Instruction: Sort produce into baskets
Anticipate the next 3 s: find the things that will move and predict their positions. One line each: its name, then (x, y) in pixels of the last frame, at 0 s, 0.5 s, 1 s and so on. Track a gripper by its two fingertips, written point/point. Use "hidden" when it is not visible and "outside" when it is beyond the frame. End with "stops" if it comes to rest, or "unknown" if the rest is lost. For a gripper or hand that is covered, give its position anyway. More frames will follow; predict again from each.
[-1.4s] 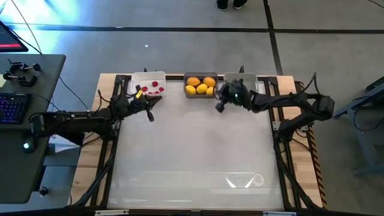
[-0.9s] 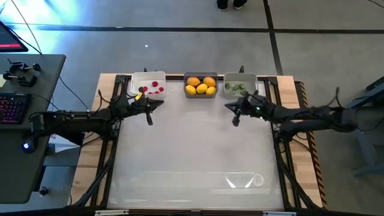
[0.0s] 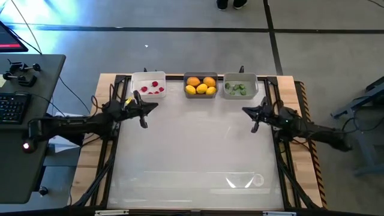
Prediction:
robot's left gripper: (158, 104)/(158, 104) (149, 107)/(149, 107) (151, 109)/(151, 109) stops

